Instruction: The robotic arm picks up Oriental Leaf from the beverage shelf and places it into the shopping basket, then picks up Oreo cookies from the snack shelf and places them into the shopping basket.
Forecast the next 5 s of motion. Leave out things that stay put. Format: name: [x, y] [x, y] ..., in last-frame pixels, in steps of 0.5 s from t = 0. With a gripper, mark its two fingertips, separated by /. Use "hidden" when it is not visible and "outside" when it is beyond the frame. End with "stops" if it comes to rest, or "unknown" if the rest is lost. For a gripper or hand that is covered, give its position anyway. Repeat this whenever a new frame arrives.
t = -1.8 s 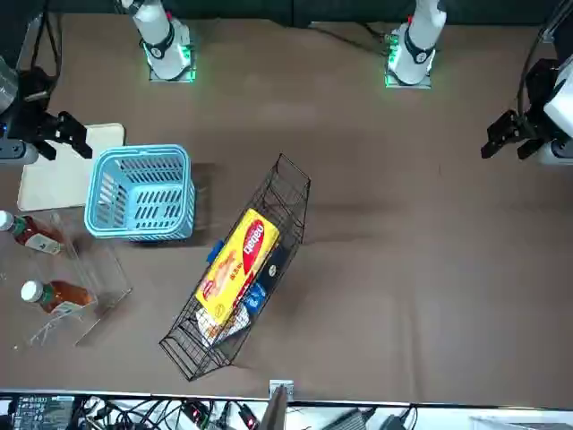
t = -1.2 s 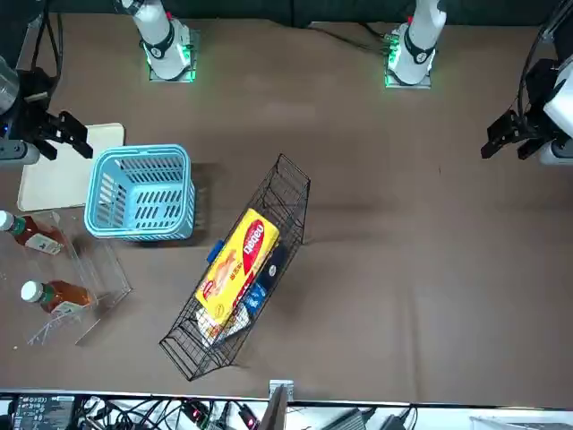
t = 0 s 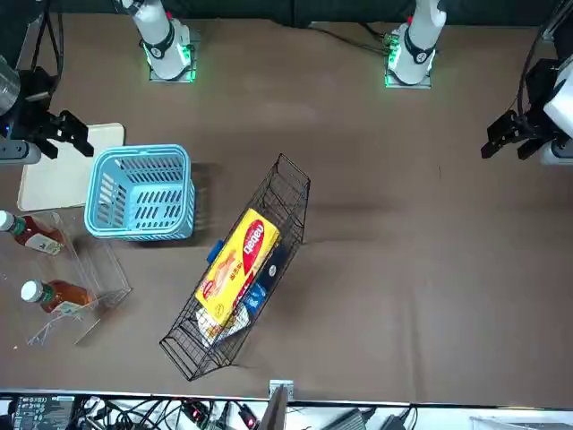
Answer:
left gripper: [56, 158]/[92, 155] [40, 160]/[77, 155] [4, 178]/[40, 164] outside outside outside [0, 234]/[10, 215] [1, 236]/[15, 217] [3, 240]/[22, 219] [5, 244]/[30, 221] [8, 242]/[29, 223]

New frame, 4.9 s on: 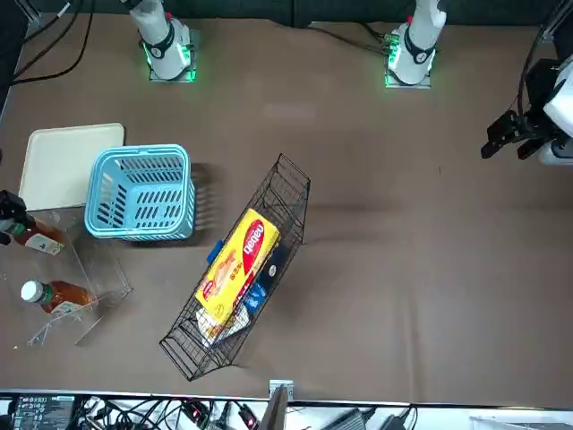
tea bottle with white cap: [35, 234] [34, 235] [31, 234] [19, 220] [23, 196] [55, 182] [80, 178] [101, 179] [119, 187] [132, 193] [137, 197]
left gripper: [8, 242]/[30, 223] [9, 240]/[27, 223] [7, 239]/[25, 222] [0, 221]/[10, 205] [0, 194]/[12, 180] [29, 180]/[47, 169] [55, 176]/[75, 166] [80, 176]/[98, 168] [100, 184]/[119, 177] [115, 191]/[133, 185] [120, 196]/[139, 189]

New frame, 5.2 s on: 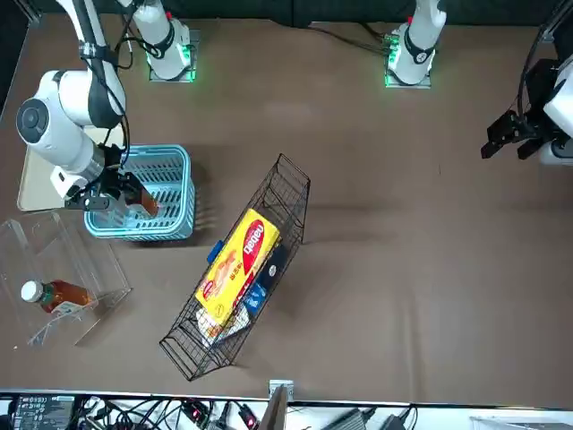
left gripper: [120, 197]/[141, 191] [104, 195]/[133, 191] [81, 176]/[114, 174] [70, 159]/[103, 157] [85, 167]/[117, 156] [110, 184]/[140, 161] [128, 201]/[155, 173] [146, 217]/[169, 186] [164, 233]/[183, 199] [174, 238]/[193, 206] [181, 241]/[202, 208]

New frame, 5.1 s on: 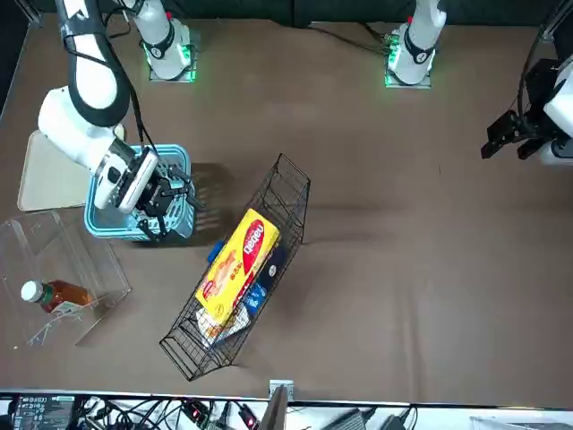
left gripper: [182, 241]/[203, 209] [188, 247]/[206, 214] [194, 256]/[213, 222] [199, 266]/[218, 233] [203, 270]/[222, 237] [206, 272]/[225, 240] [207, 272]/[225, 242] [207, 274]/[225, 245] [207, 276]/[226, 247] stops

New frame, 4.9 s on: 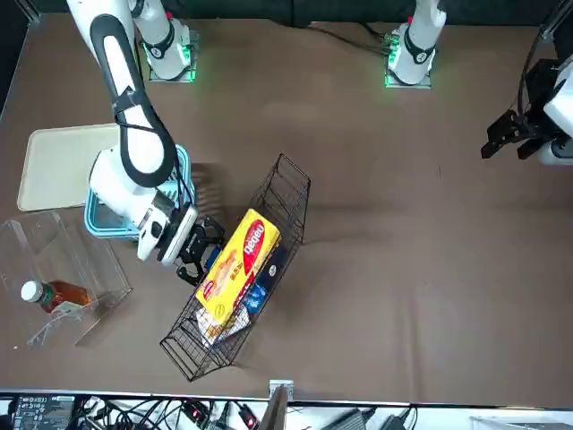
blue Oreo cookie box: [235, 280] [235, 281] [233, 283] [230, 281] [217, 265] [194, 235] [168, 211] [142, 197] [122, 186] [120, 170] [124, 158]
left gripper: [207, 276]/[226, 250] [207, 276]/[225, 251] [205, 277]/[223, 252] [203, 275]/[222, 249] [190, 261]/[210, 233] [167, 235]/[187, 203] [136, 207]/[158, 176] [105, 193]/[124, 160] [84, 182]/[107, 152] [88, 161]/[117, 146] [99, 150]/[124, 142]

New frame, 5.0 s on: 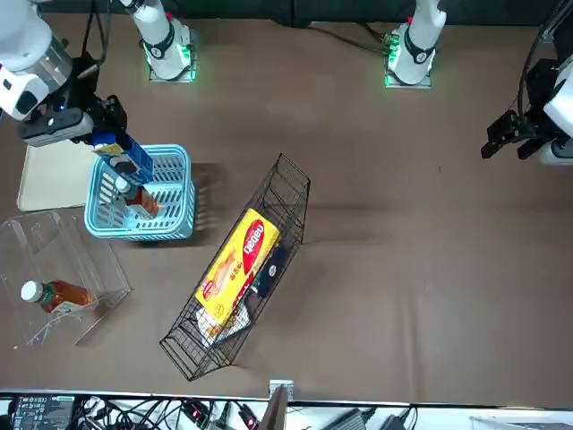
blue Oreo cookie box: [124, 158] [133, 158] [142, 176] [155, 192] [163, 198] stops
left gripper: [99, 150]/[124, 142] [110, 151]/[137, 146] [121, 173]/[146, 168] [138, 190]/[160, 184] [147, 196]/[169, 192] [145, 196]/[172, 192] [127, 181]/[158, 178] [109, 166]/[143, 164] [88, 152]/[124, 150] [61, 136]/[97, 137] [54, 133]/[90, 135]

